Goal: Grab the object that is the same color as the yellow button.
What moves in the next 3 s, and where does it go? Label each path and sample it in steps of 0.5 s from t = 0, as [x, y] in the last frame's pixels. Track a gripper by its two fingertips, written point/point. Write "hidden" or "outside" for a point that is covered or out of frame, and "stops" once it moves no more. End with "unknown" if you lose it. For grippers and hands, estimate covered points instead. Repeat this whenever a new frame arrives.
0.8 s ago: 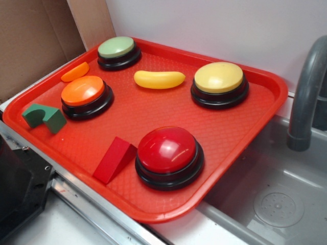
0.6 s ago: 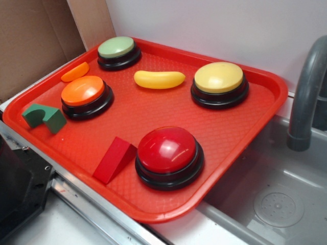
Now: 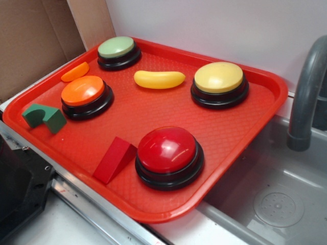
yellow toy banana: [159, 80] [159, 80] [159, 80] [160, 79] [145, 66] [103, 32] [78, 11]
robot's right gripper: outside [134, 0]/[125, 26] [155, 50]/[141, 72] [163, 83]/[151, 105] [169, 86]/[163, 101] [126, 53]/[126, 71] outside/[86, 12]

